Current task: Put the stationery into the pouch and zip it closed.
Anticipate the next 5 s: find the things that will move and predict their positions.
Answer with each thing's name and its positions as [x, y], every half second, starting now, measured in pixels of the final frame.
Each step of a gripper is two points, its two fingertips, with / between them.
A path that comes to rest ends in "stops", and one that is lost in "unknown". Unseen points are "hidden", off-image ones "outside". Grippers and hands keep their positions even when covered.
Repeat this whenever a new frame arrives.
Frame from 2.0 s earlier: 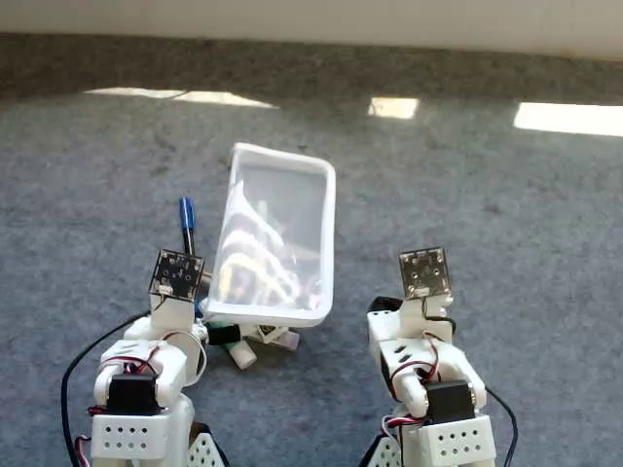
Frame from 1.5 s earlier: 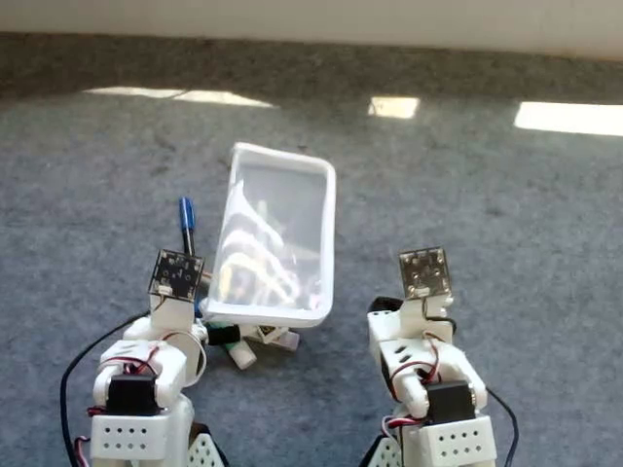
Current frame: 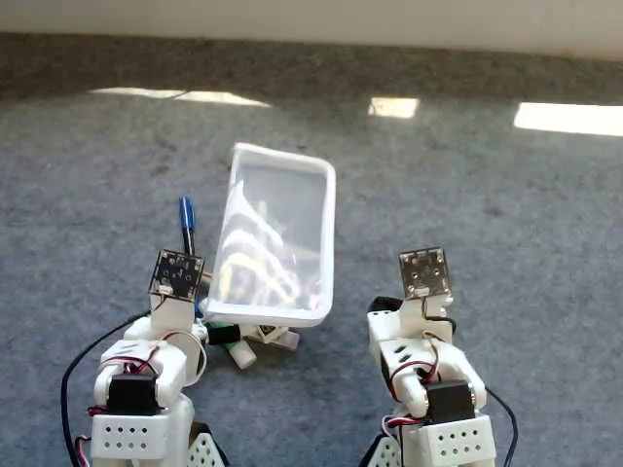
translucent white zipper pouch: [275, 238] [275, 238] [275, 238] [275, 238] [275, 238] [275, 238] [275, 238] [279, 229] [284, 199] [285, 189] [284, 186]
cream retractable pen: [238, 290] [238, 290] [238, 290] [238, 290] [238, 290] [238, 290] [238, 290] [240, 288] [247, 279] [251, 278] hidden
left gripper: [179, 329]/[189, 330] [179, 329]/[189, 330] [179, 329]/[189, 330] [152, 327]/[163, 327] [131, 327]/[142, 327] stops
right gripper: [380, 299]/[391, 299] [380, 304]/[391, 304] [380, 310]/[391, 311] [388, 312]/[399, 313] [377, 296]/[387, 295] [334, 293]/[345, 289] [269, 324]/[280, 315] [263, 328]/[278, 315] [273, 279]/[290, 269] [262, 289]/[284, 275] [247, 297]/[270, 279]

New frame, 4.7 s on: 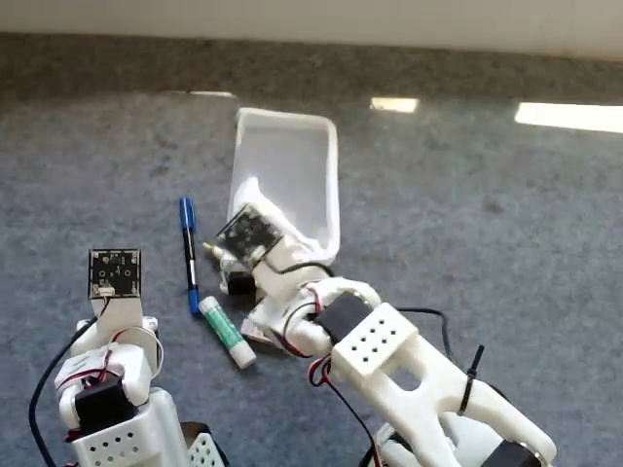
translucent white zipper pouch: [285, 188] [283, 184] [283, 184] [287, 188] [296, 194] [301, 197] [302, 197] [302, 197] [302, 197] [304, 199] [309, 196]
cream retractable pen: [252, 278] hidden hidden [254, 289] [254, 289] [254, 289] [254, 289] [253, 289] stops
left gripper: [128, 329]/[139, 329] [128, 329]/[139, 329] [128, 329]/[139, 329] [128, 329]/[139, 329] [128, 329]/[139, 329] [128, 329]/[139, 329] [128, 329]/[139, 329] [128, 329]/[139, 329] [128, 329]/[139, 329] [128, 321]/[141, 321] [139, 279]/[177, 276]
right gripper: [256, 301]/[280, 283] [240, 295]/[264, 277] [242, 294]/[263, 277] [269, 299]/[284, 287] [286, 307]/[297, 297] [286, 314]/[302, 301] [282, 321]/[305, 303] [286, 328]/[309, 310] [298, 330]/[311, 320] [298, 311]/[309, 303] [295, 292]/[305, 285]

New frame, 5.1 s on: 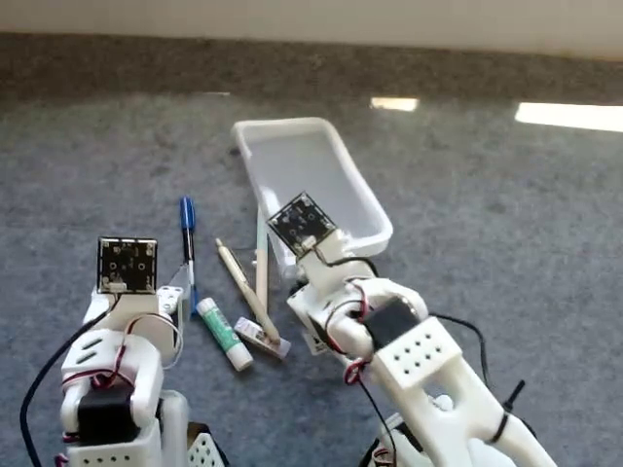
translucent white zipper pouch: [310, 195] [312, 198] [311, 210] [309, 222] [301, 219] [293, 217] [289, 219] [277, 217] [287, 215] [297, 216] [296, 224]
left gripper: [142, 270]/[186, 265] [193, 260]/[253, 272] [208, 270]/[269, 284] [223, 280]/[284, 296] [226, 275]/[264, 284] [228, 270]/[244, 273] [208, 261]/[217, 265] [195, 257]/[203, 261] [189, 255]/[213, 260] [191, 256]/[233, 262] [198, 258]/[244, 269]
right gripper: [294, 288]/[305, 281] [295, 273]/[307, 269] [294, 293]/[305, 287] [293, 312]/[304, 305] [293, 314]/[304, 306] [293, 315]/[304, 307] [307, 301]/[318, 294] [334, 276]/[349, 270] [344, 270]/[360, 262] [344, 270]/[360, 261] [334, 280]/[350, 269]

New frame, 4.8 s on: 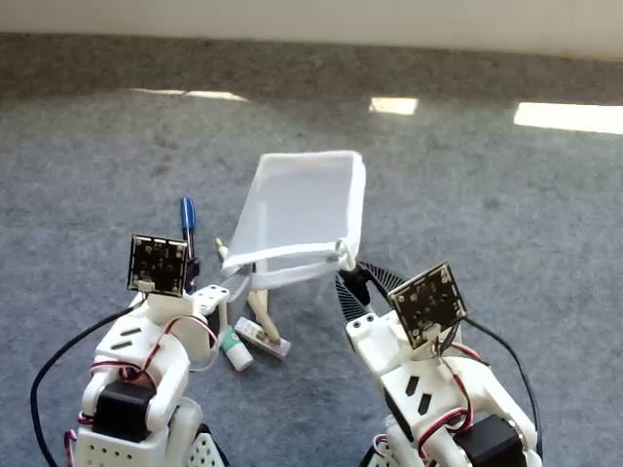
translucent white zipper pouch: [300, 218] [289, 233] [262, 225] [235, 217] [186, 199] [117, 199] [85, 216] [86, 218] [88, 220] stops
left gripper: [197, 260]/[250, 266] [200, 256]/[234, 275] [176, 244]/[198, 256] [153, 232]/[162, 236] [103, 206]/[110, 210] [41, 211]/[49, 212] [12, 232]/[19, 232] [14, 233]/[21, 233] [17, 234]/[25, 234] stops
right gripper: [340, 273]/[356, 263] [325, 290]/[342, 279] [331, 282]/[363, 261] [336, 273]/[385, 242] [332, 259]/[379, 233] [330, 262]/[376, 238] [316, 270]/[356, 250] [272, 241]/[310, 226] [261, 241]/[295, 227] [251, 240]/[281, 229] [254, 241]/[275, 233]

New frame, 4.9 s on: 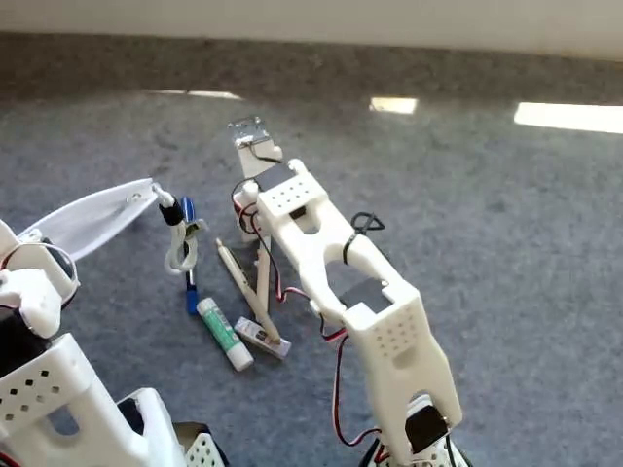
translucent white zipper pouch: [90, 221] [91, 222] [120, 215] [124, 215] [129, 215] [131, 216] [133, 215] [134, 215] [135, 216] [123, 217] [103, 218]
pastel blue and pink pen: [264, 261] [279, 272] [294, 270] [261, 243] [227, 217] [188, 167] [165, 181] [144, 186] [136, 206] [126, 217] [111, 219]
left gripper: [19, 235]/[27, 235] [19, 235]/[27, 235] [47, 225]/[55, 226] [53, 223]/[61, 225] [59, 222]/[67, 223] [63, 221]/[71, 223] [63, 219]/[71, 221] [63, 219]/[71, 221] [63, 219]/[71, 221] [51, 223]/[59, 224] [31, 229]/[39, 229]
right gripper: [252, 240]/[274, 233] [263, 242]/[276, 237] [278, 233]/[294, 229] [245, 209]/[264, 200] [212, 185]/[234, 172] [178, 137]/[208, 125] [154, 159]/[183, 145] [132, 171]/[156, 156] [118, 191]/[145, 162] [123, 205]/[153, 168] [137, 210]/[168, 173]

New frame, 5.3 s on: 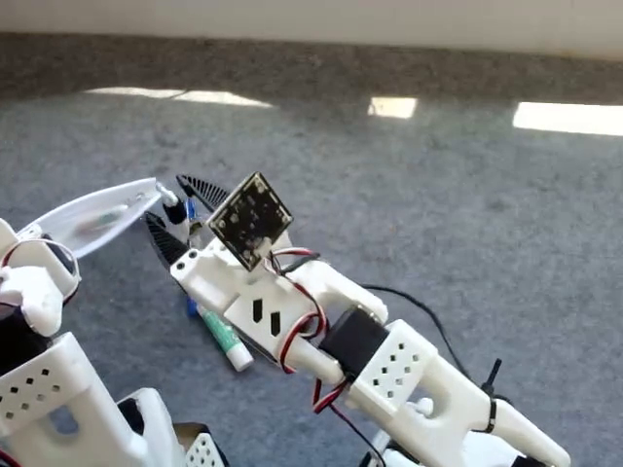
translucent white zipper pouch: [92, 219] [70, 219] [70, 222] [70, 221] [69, 221] [68, 221] [67, 222] [67, 222] [69, 221] [81, 219] [96, 216]
pastel blue and pink pen: [101, 220] [79, 220] [77, 224] [77, 225] [76, 225] [75, 225] [74, 226] [74, 226] [75, 225] [89, 222] [106, 217]
cream retractable pen: hidden [254, 288] [254, 288] [254, 288] [255, 288] [256, 288] [258, 288] [265, 290] [273, 290] [278, 284] [277, 277]
left gripper: [19, 233]/[26, 233] [4, 237]/[11, 237] [2, 240]/[10, 240] [3, 240]/[11, 240] [2, 241]/[10, 241] [2, 241]/[10, 241] [1, 241]/[9, 241] [1, 241]/[9, 241] [2, 240]/[10, 240] [12, 235]/[19, 236] [24, 230]/[32, 231]
right gripper: [146, 213]/[177, 176] [222, 236]/[255, 212] [233, 263]/[263, 244] [233, 273]/[260, 256] [235, 273]/[258, 258] [236, 271]/[255, 259] [237, 270]/[252, 260] [241, 266]/[253, 258] [246, 258]/[258, 251] [248, 249]/[263, 240] [247, 245]/[266, 233]

